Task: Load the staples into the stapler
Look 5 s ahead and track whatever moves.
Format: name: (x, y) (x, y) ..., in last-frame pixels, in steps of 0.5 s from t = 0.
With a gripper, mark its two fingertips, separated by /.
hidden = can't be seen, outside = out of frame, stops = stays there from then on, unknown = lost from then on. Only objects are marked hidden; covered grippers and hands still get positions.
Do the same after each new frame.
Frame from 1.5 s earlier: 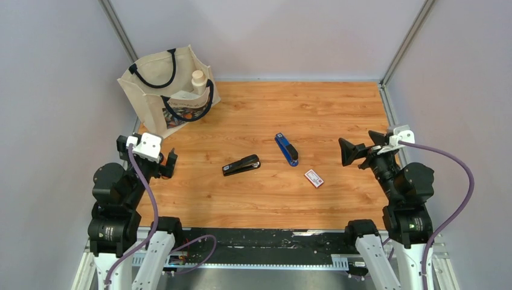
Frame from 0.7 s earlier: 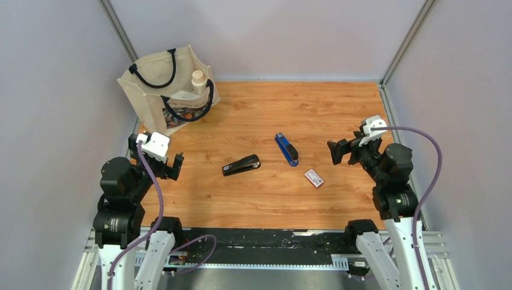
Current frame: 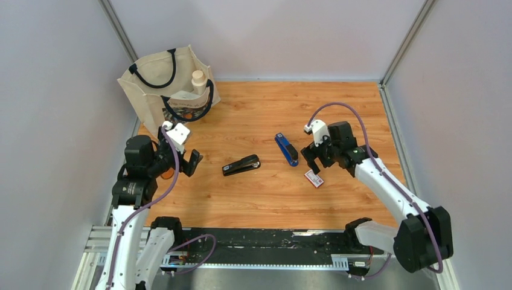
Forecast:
robot's left gripper: (183, 140)/(202, 155) (210, 138)/(226, 156) (232, 144)/(244, 162) (235, 145)/(248, 163) (246, 156)/(257, 170) (266, 165)/(274, 169) (279, 170)/(285, 169) (286, 172)/(291, 171) (288, 179)/(293, 177) (292, 184)/(296, 182) (292, 185)/(296, 183)
robot's right gripper: (310, 164)/(326, 150) (311, 179)/(324, 166) (309, 185)/(320, 173) (308, 184)/(316, 175) (309, 182)/(315, 175) (311, 185)/(316, 176) (311, 186)/(316, 176) (310, 186)/(314, 178) (305, 189)/(307, 181) (300, 190)/(302, 182) (299, 191)/(300, 183)

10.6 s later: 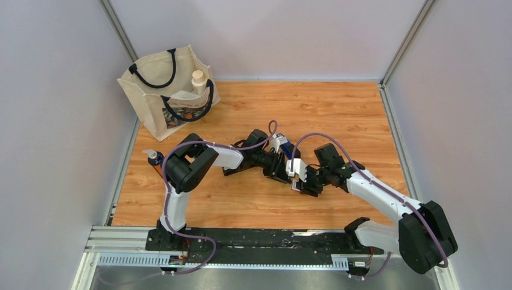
robot's left gripper: (288, 182)/(292, 182) (289, 182)/(293, 183) (290, 184)/(294, 184) (292, 185)/(294, 185) (293, 185)/(296, 186) (291, 183)/(294, 184) (291, 183)/(294, 184) (292, 185)/(294, 185) (293, 187)/(295, 187) stops

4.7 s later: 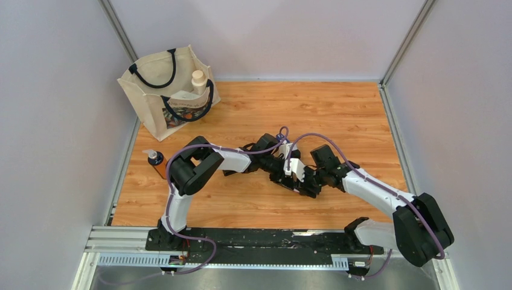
robot's left gripper: (294, 190)/(297, 190) (295, 190)/(296, 190) (294, 190)/(294, 190) (293, 190)/(294, 190) (293, 190)/(294, 190) (293, 189)/(293, 189) (292, 188)/(292, 188) (291, 186)/(291, 186) (290, 183)/(290, 183) stops
robot's right gripper: (300, 193)/(301, 184) (300, 192)/(302, 180) (309, 191)/(312, 174) (311, 195)/(313, 178) (309, 195)/(310, 178) (308, 192)/(309, 181) (308, 190)/(308, 183) (308, 189)/(309, 183) (309, 188)/(309, 182) (310, 188)/(310, 182) (314, 187)/(314, 180)

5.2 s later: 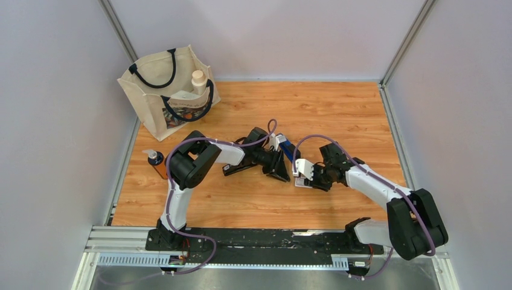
robot's right gripper: (314, 187)/(314, 180) (312, 188)/(312, 181) (312, 188)/(312, 181) (312, 188)/(312, 181) (312, 188)/(313, 181) (318, 186)/(319, 179) (320, 188)/(322, 179) (315, 185)/(317, 181) (314, 183)/(316, 181) (316, 181)/(316, 181) (323, 178)/(323, 178)

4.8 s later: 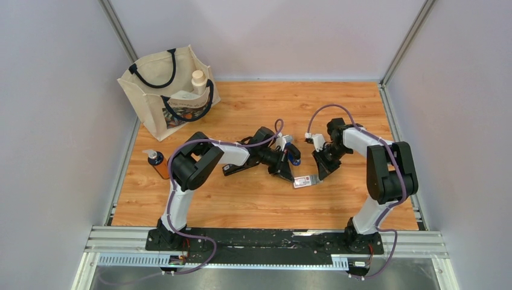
small white staple box: (306, 181) (308, 179) (309, 179) (317, 175) (340, 174) stops
black stapler: (242, 165) (242, 165) (242, 165) (242, 165) (242, 165) (242, 165) (242, 165) (242, 165) (242, 165) (250, 162) (262, 167)
robot's left gripper: (294, 181)/(294, 181) (293, 181)/(293, 181) (290, 182)/(296, 182) (284, 179)/(293, 180) (279, 172)/(287, 175) (266, 144)/(275, 153) (241, 149)/(250, 163) (243, 154)/(251, 167) (247, 157)/(250, 162) (252, 154)/(254, 159) (263, 158)/(264, 164)
robot's right gripper: (321, 178)/(321, 178) (325, 177)/(325, 177) (326, 177)/(326, 177) (335, 175)/(335, 175) (358, 173)/(359, 172) (355, 161)/(365, 157) (312, 155)/(329, 139) (310, 153)/(328, 138) (307, 157)/(323, 142) (299, 169)/(309, 150) (282, 170)/(285, 150)

